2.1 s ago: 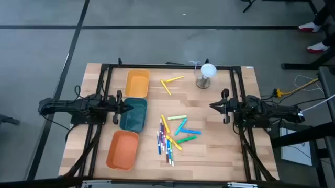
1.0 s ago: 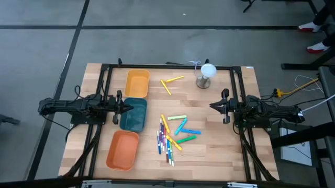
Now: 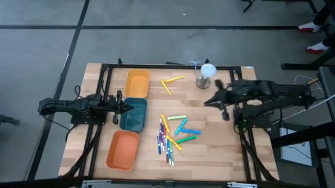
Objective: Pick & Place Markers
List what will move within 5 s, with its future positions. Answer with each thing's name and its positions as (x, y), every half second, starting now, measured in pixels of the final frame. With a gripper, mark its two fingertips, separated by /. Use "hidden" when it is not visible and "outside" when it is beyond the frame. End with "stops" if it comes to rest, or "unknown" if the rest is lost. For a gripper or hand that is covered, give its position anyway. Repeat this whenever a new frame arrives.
robot's right gripper: (204, 106)/(204, 104) (193, 136)/(192, 135) (193, 153)/(192, 152) (183, 134)/(182, 132) (169, 111)/(169, 110) (168, 92)/(169, 90) (166, 91)/(170, 86) (163, 93)/(166, 88) (166, 92)/(169, 88) (168, 93)/(171, 90) (170, 92)/(170, 92)

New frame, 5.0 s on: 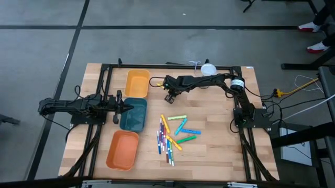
robot's right gripper: (170, 92)/(170, 92) (170, 93)/(170, 93) (169, 91)/(169, 90) (163, 93)/(164, 91) (158, 90)/(162, 85) (158, 90)/(161, 85) (159, 89)/(162, 85) (160, 91)/(161, 88) (162, 92)/(163, 91) (164, 92)/(164, 91) (161, 85)/(161, 83)

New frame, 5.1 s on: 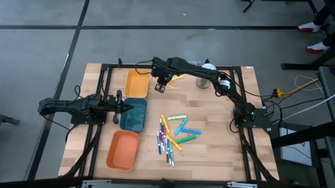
thin yellow marker: (165, 85) (153, 78) (141, 71) (135, 69) (136, 73) (143, 83) (145, 86) stops
robot's right gripper: (159, 82)/(160, 81) (143, 75)/(144, 74) (133, 64)/(134, 63) (131, 69)/(131, 68) (133, 71)/(134, 69) (133, 72)/(136, 68) (134, 79)/(136, 75) (142, 84)/(144, 80) (156, 100)/(158, 95) (170, 122)/(171, 117) (175, 128)/(173, 122)

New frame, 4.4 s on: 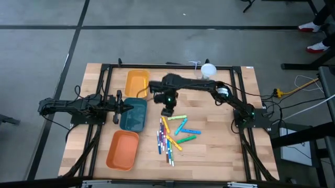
pale green marker: (177, 118) (177, 118) (177, 118) hidden hidden hidden (161, 108) (158, 108) (154, 108) (156, 112) (152, 115)
robot's right gripper: (169, 118)/(169, 113) (174, 128)/(173, 122) (179, 129)/(177, 122) (178, 122)/(176, 117) (174, 118)/(173, 114) (170, 116)/(170, 114) (160, 110)/(160, 108) (151, 104)/(151, 102) (150, 107)/(149, 105) (153, 113)/(152, 111) (151, 115)/(150, 114)

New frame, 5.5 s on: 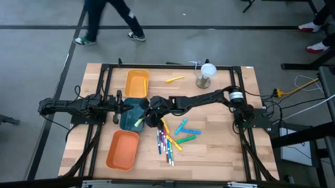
pale green marker: (142, 119) (138, 117) (134, 115) (130, 113) stops
robot's right gripper: (140, 119)/(139, 117) (136, 120)/(135, 117) (136, 120)/(133, 115) (138, 117)/(137, 111) (150, 121)/(150, 115) (164, 125)/(163, 119) (166, 123)/(165, 117) (166, 123)/(166, 117) (165, 125)/(165, 120) (166, 131)/(168, 126) (176, 133)/(176, 127)

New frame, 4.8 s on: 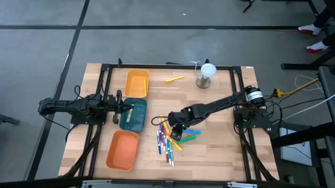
turquoise marker: hidden (181, 126) hidden hidden hidden hidden hidden (151, 108) (145, 110) (139, 116) (136, 120)
robot's right gripper: (172, 132)/(174, 127) (179, 124)/(178, 118) (184, 122)/(181, 117) (182, 128)/(179, 123) (180, 125)/(179, 123) (176, 121)/(175, 119) (171, 117)/(171, 115) (159, 109)/(158, 107) (143, 110)/(143, 108) (138, 117)/(137, 114) (133, 120)/(132, 117)

